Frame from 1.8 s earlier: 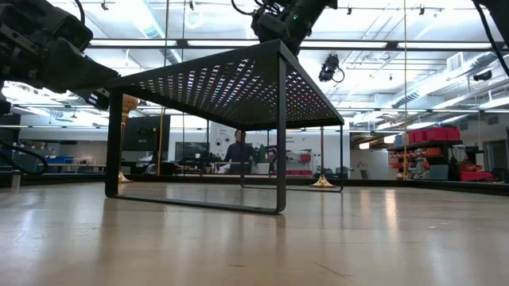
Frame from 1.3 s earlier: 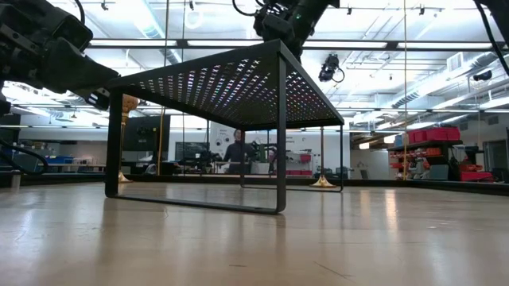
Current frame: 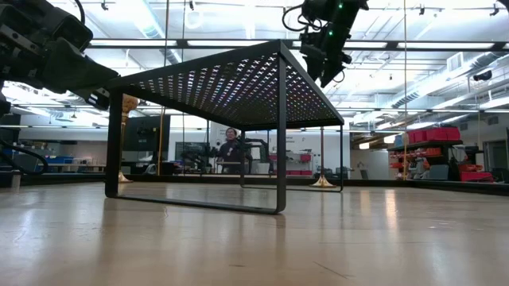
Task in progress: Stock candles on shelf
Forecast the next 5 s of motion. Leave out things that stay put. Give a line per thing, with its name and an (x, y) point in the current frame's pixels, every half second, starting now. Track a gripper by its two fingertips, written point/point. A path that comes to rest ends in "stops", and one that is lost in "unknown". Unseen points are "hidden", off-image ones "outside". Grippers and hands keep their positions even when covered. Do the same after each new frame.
robot's right gripper: (307, 86)/(321, 86) (309, 91)/(323, 91) (311, 92)/(324, 92) (307, 101)/(320, 103) (311, 115)/(325, 116) (315, 116)/(329, 117) (319, 125)/(332, 125) (319, 125)/(332, 125) (319, 125)/(330, 125) (313, 123)/(323, 124) (313, 123)/(323, 124)

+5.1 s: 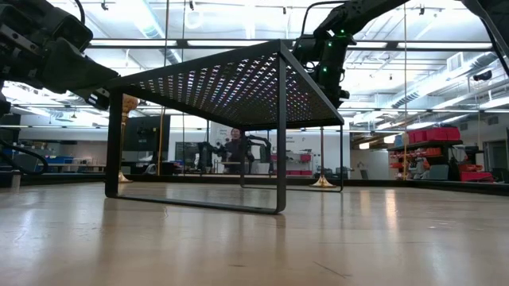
gold candlestick holder: (322, 149) (322, 149) (322, 149) (326, 141) (335, 121) (338, 99) (336, 86) (331, 69) (323, 47) (309, 32) (292, 28)
robot's right gripper: (313, 123)/(323, 124) (316, 124)/(323, 123) (317, 124)/(322, 123) (321, 116)/(326, 116) (332, 91)/(337, 92) (339, 66)/(342, 68) (341, 53)/(343, 55) (336, 31)/(337, 34) (338, 6)/(337, 13) outside outside

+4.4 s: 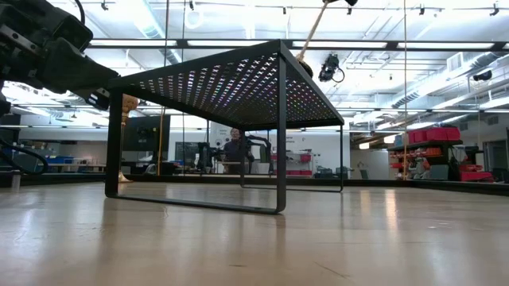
gold candlestick holder: (313, 33) (293, 29) (288, 21) (282, 12) (276, 5) (270, 6) (271, 10) (273, 15) (261, 12) (246, 6) (239, 9)

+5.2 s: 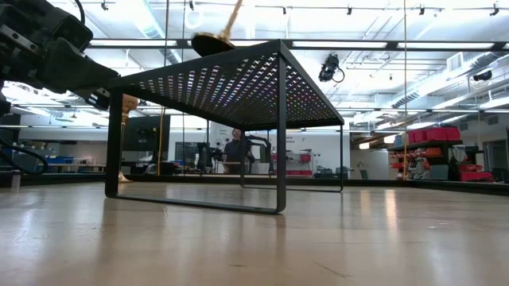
gold candlestick holder: (236, 10) (225, 3) (231, 3) (237, 8) (244, 13) (253, 16) stops

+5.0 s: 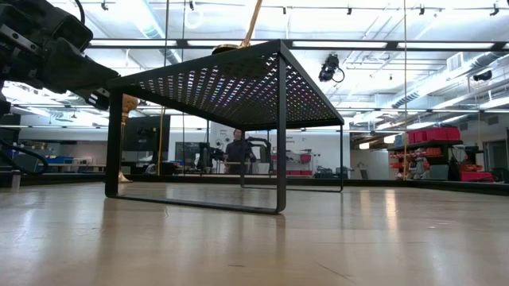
gold candlestick holder: (254, 17) (254, 17) (255, 13) (255, 13) (256, 11) (261, 4) (269, 6) (264, 11) (262, 12) (251, 16) (249, 17)

